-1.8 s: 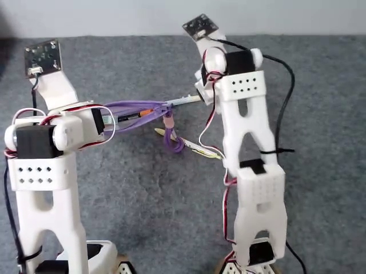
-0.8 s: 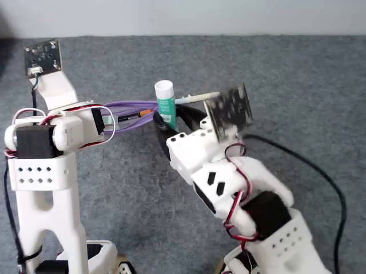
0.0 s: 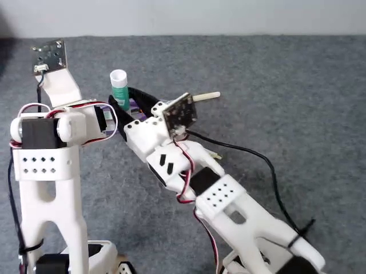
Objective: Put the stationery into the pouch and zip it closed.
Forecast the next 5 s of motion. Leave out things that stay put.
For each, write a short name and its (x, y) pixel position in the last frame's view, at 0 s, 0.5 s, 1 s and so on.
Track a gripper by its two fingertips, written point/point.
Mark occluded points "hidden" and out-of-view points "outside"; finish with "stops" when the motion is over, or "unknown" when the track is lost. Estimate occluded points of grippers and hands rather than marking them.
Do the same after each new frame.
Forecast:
translucent pouch with purple zipper: (126, 117) (126, 117) (126, 117) (126, 117) (103, 127) (103, 127) (103, 127) (103, 127) (103, 127) (104, 126) (109, 125)
green and white glue stick: (121, 94) (111, 108) (105, 117) (105, 117) (91, 124) stops
yellow pen: (188, 144) (188, 144) (188, 144) (188, 144) (188, 144) (188, 144) (187, 145) (182, 144) (176, 142) (164, 137) (131, 116)
left gripper: (89, 118)/(93, 122) (90, 118)/(93, 122) (90, 118)/(93, 122) (90, 118)/(93, 122) (64, 126)/(67, 130) (64, 126)/(67, 130) (64, 126)/(67, 130) (64, 126)/(67, 130) (64, 126)/(67, 130) (65, 125)/(69, 129) (70, 124)/(74, 128)
right gripper: (110, 96)/(129, 88) (116, 103)/(130, 96) (139, 109)/(148, 103) (187, 115)/(190, 111) (182, 117)/(193, 111) (168, 131)/(184, 122) (168, 136)/(178, 129) (168, 132)/(173, 128) (162, 129)/(169, 124) (151, 122)/(159, 116) (118, 103)/(128, 96)

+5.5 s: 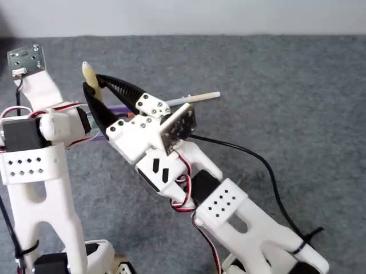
yellow pen: (98, 96) (111, 117) stops
pale blue and cream pen: (187, 100) (187, 100) (187, 100) (187, 100) (187, 100) (187, 100) (187, 107) (186, 114) (186, 120) (197, 128) (202, 127)
right gripper: (85, 83)/(97, 75) (104, 100)/(121, 87) (129, 97)/(145, 84) (182, 84)/(185, 81) (192, 104)/(200, 100) (188, 111)/(198, 98) (185, 116)/(193, 104) (183, 120)/(189, 110) (181, 124)/(184, 115) (185, 125)/(190, 118) (189, 122)/(193, 116)

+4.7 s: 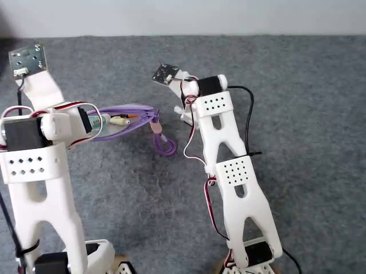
translucent pouch with purple zipper: (116, 122) (116, 122) (116, 123) (117, 123) (117, 123) (117, 123) (118, 124) (120, 128) (117, 123) (116, 118) (115, 113)
pale blue and cream pen: (202, 126) (202, 127) (198, 112) (205, 92) (213, 91) (195, 115) (144, 91) (117, 85) (111, 87) (111, 98) (114, 116)
left gripper: (77, 123)/(80, 127) (77, 123)/(80, 127) (77, 124)/(80, 128) (77, 124)/(81, 128) (78, 125)/(81, 129) (79, 125)/(82, 129) (79, 126)/(83, 130) (82, 131)/(85, 135) (83, 123)/(86, 127) (82, 117)/(85, 121) (80, 114)/(83, 118)
right gripper: (189, 122)/(193, 115) (189, 122)/(193, 117) (187, 105)/(192, 100) (195, 84)/(202, 81) (204, 80)/(215, 77) (184, 96)/(200, 92) (136, 73)/(151, 70) (109, 69)/(122, 66) (103, 71)/(115, 67) (107, 79)/(121, 73) (118, 94)/(134, 84)

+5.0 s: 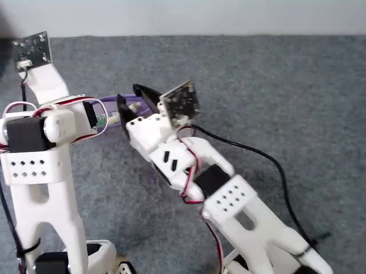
translucent pouch with purple zipper: (115, 113) (114, 113) (112, 112) (110, 111) (110, 111) (110, 111) (110, 111) (110, 111) (110, 111) (110, 111) (108, 107)
pale blue and cream pen: (114, 118) (112, 117) (111, 116) (110, 114) (110, 114) (110, 114) (110, 114) (110, 114) (110, 114) (110, 114) (107, 111)
right gripper: (119, 95)/(134, 85) (138, 96)/(142, 93) (142, 107)/(145, 103) (147, 116)/(150, 111) (153, 119)/(158, 114) (160, 122)/(165, 117) (161, 123)/(175, 113) (150, 116)/(184, 94) (141, 112)/(173, 94) (142, 111)/(158, 102) (139, 102)/(147, 97)

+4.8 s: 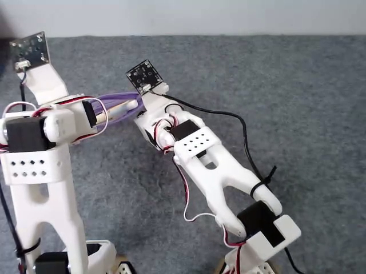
translucent pouch with purple zipper: (110, 111) (105, 103) (106, 105) (110, 111) (111, 113) (111, 113) (113, 114) (123, 119) (134, 123) (123, 125) (133, 133)
green and white glue stick: hidden hidden hidden hidden hidden hidden hidden hidden (143, 152) (122, 148) hidden
pale blue and cream pen: (110, 114) (104, 107) (107, 109) (110, 116) (111, 118) (111, 118) (115, 118) (133, 122) (151, 126) (139, 130) (145, 139)
left gripper: (79, 115)/(82, 119) (79, 116)/(82, 120) (76, 118)/(80, 122) (76, 119)/(79, 123) (76, 119)/(79, 123) (76, 119)/(79, 123) (73, 120)/(80, 124) (55, 129)/(81, 129) (38, 138)/(82, 134) (18, 139)/(31, 138) (45, 144)/(51, 143)
right gripper: (142, 111)/(149, 106) (136, 92)/(144, 87) (140, 97)/(148, 92) (146, 116)/(153, 111) (145, 119)/(153, 114) (143, 117)/(150, 112) (142, 111)/(149, 106) (141, 92)/(149, 87) (141, 73)/(149, 67) (131, 68)/(141, 56) (141, 77)/(153, 64)

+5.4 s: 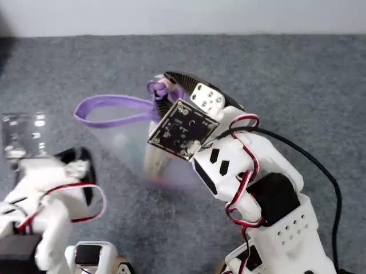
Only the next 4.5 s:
translucent pouch with purple zipper: (146, 140) (160, 148) (159, 145) (157, 142) (154, 138) (156, 138) (156, 138) (147, 137) (135, 139) (113, 156)
green and white glue stick: hidden hidden hidden hidden (162, 143) (164, 143) (164, 143) (156, 143) (149, 143) hidden
pale blue and cream pen: (156, 147) (166, 154) hidden hidden (152, 145) (155, 145) (155, 145) (145, 146) (137, 147) hidden
left gripper: (77, 148)/(84, 148) (96, 111)/(105, 110) (121, 86)/(132, 85) (100, 89)/(133, 90) (78, 93)/(134, 95) (114, 95)/(164, 104) (121, 94)/(161, 103) (126, 94)/(148, 99) (129, 95)/(135, 95) (119, 93)/(127, 96)
right gripper: (154, 87)/(166, 74) (157, 98)/(168, 85) (156, 100)/(165, 90) (156, 97)/(166, 87) (157, 94)/(166, 85) (160, 96)/(169, 86) (160, 96)/(169, 86) (159, 94)/(169, 85) (160, 91)/(170, 82) (165, 83)/(176, 73)

